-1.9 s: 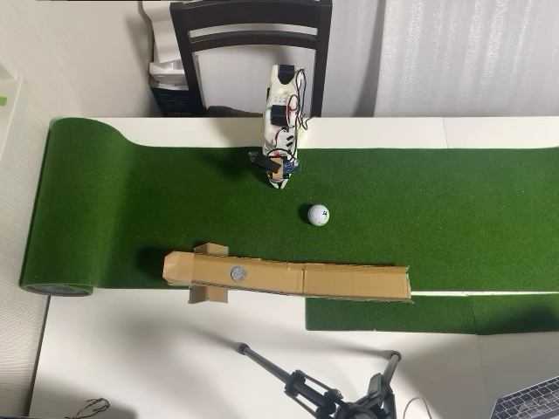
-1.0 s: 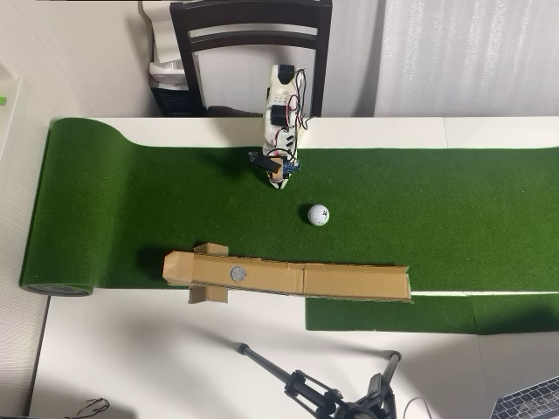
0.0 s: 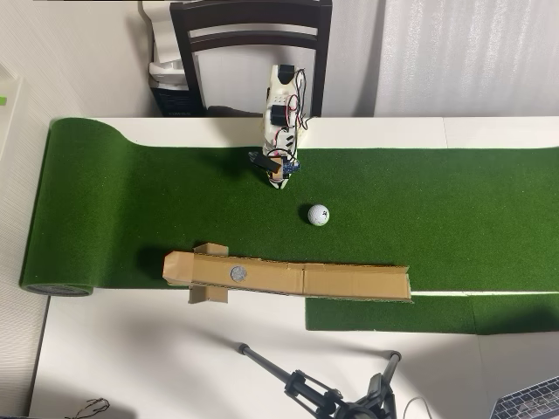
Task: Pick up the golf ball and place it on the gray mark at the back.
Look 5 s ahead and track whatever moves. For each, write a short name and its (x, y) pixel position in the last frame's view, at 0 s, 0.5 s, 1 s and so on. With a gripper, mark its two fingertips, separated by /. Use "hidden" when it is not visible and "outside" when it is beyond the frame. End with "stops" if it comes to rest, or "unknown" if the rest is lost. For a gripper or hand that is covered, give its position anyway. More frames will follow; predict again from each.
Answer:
gripper: (281, 187)/(280, 187) (281, 187)/(280, 187) (281, 187)/(280, 187) (281, 187)/(280, 187) (281, 187)/(280, 187) (281, 187)/(280, 187) (281, 187)/(280, 187) (281, 187)/(280, 187) (286, 189)/(264, 190) (295, 187)/(270, 190) (303, 186)/(277, 190)

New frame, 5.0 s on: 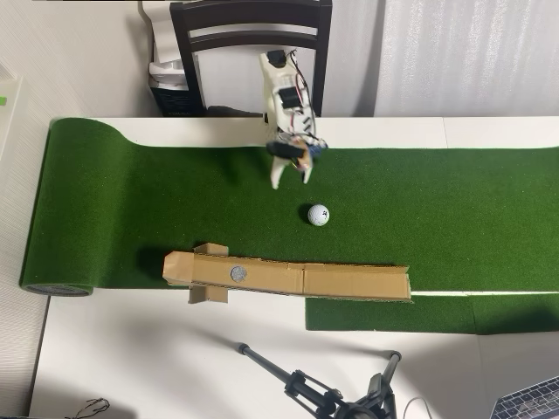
gripper: (303, 186)/(277, 190) (325, 192)/(293, 204) (335, 201)/(297, 218) (344, 201)/(307, 218) (337, 205)/(299, 220) (337, 207)/(299, 222) (334, 207)/(297, 221) (335, 209)/(298, 223) (331, 209)/(294, 221) (332, 211)/(295, 222) (335, 216)/(298, 227)

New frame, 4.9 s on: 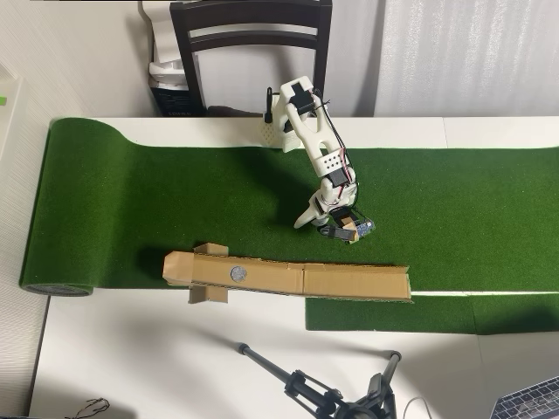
white golf ball: (319, 215) (319, 215) (319, 215) (320, 215) (323, 219) (329, 226) (328, 235) (296, 251) (250, 264) (240, 268) (244, 269)
gripper: (335, 215)/(298, 227) (334, 215)/(296, 225) (333, 214)/(296, 225) (333, 215)/(305, 223) (333, 216)/(312, 221) (337, 220)/(317, 226) (342, 239)/(319, 245) (306, 259)/(282, 266) (261, 269)/(237, 272) (254, 274)/(230, 277) (260, 275)/(236, 279)

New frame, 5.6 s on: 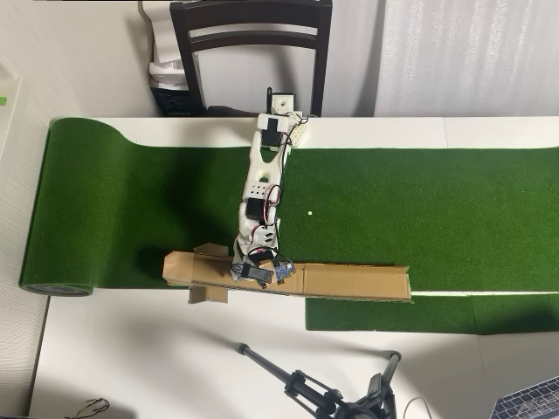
white golf ball: (249, 271) (251, 276) (253, 278) (329, 283) (449, 292) (531, 289) hidden hidden hidden hidden hidden
gripper: (260, 275)/(237, 279) (260, 274)/(226, 281) (260, 274)/(222, 282) (284, 262)/(242, 273) (288, 224)/(241, 229) (275, 159)/(226, 154) (279, 149)/(236, 143) (294, 189)/(256, 192) (300, 199)/(266, 206) (287, 191)/(253, 193) (287, 189)/(264, 189)

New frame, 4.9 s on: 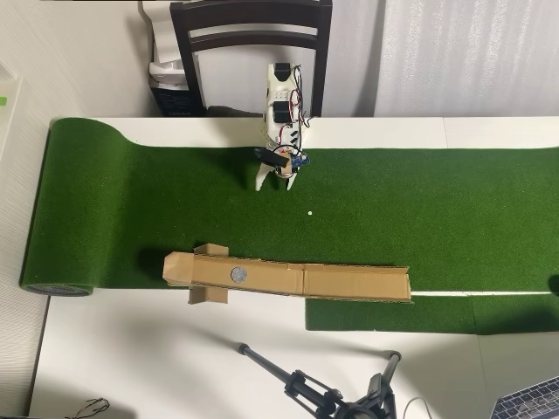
gripper: (287, 191)/(261, 192) (287, 188)/(281, 188) (287, 187)/(287, 187) stops

